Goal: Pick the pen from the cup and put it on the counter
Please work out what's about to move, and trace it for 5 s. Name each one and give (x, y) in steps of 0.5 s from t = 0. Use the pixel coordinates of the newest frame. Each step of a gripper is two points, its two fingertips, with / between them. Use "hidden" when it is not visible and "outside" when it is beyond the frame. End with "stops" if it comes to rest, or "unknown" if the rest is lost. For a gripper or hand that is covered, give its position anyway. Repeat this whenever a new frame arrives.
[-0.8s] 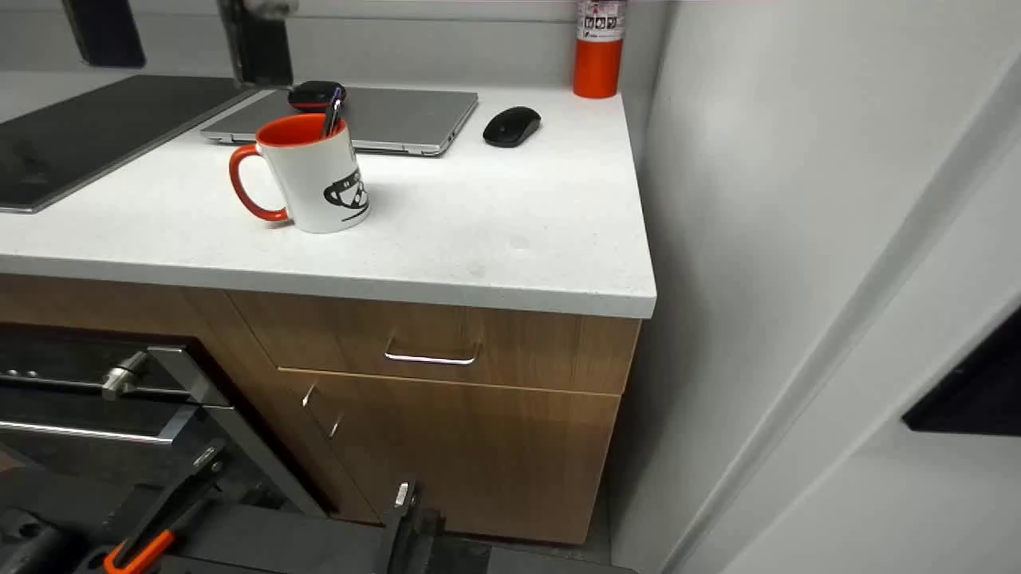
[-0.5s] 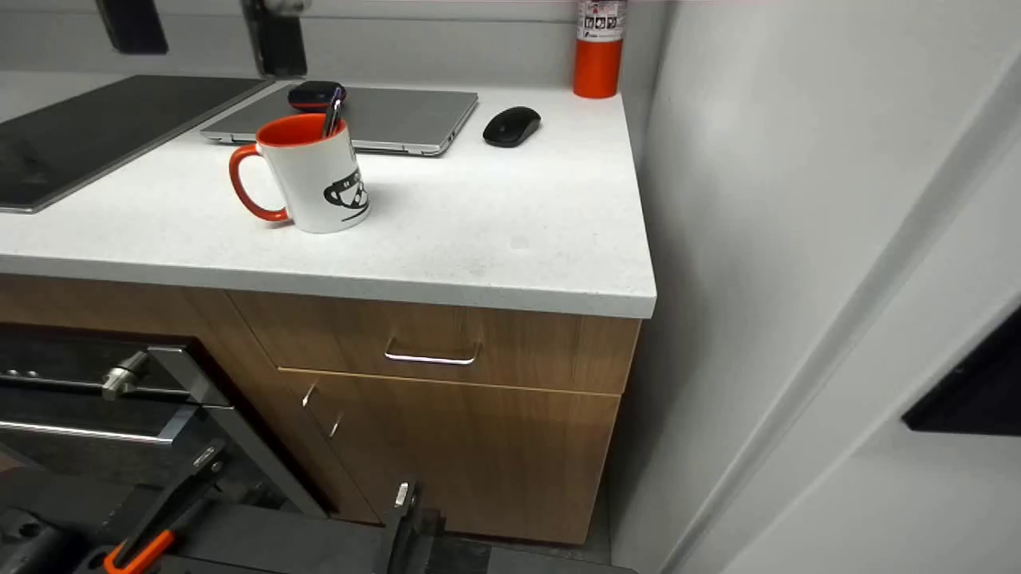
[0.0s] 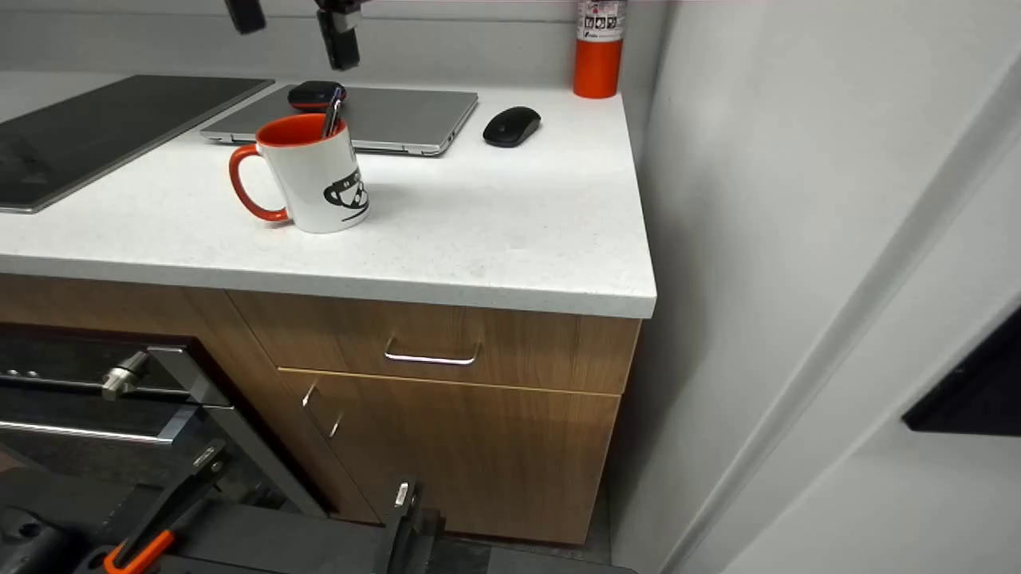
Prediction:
black pen: (324, 150) (324, 150) (324, 150) (324, 150) (324, 150) (320, 149) (311, 135) (312, 95) (351, 65) (428, 142) (470, 189)
gripper: (345, 62)/(257, 31) (362, 70)/(283, 40) (356, 85)/(278, 57) (360, 94)/(287, 69) (361, 104)/(294, 77) (345, 111)/(318, 99) (339, 105)/(327, 100) (334, 38)/(320, 33) outside (462, 103)/(449, 102) (497, 128)/(483, 127)

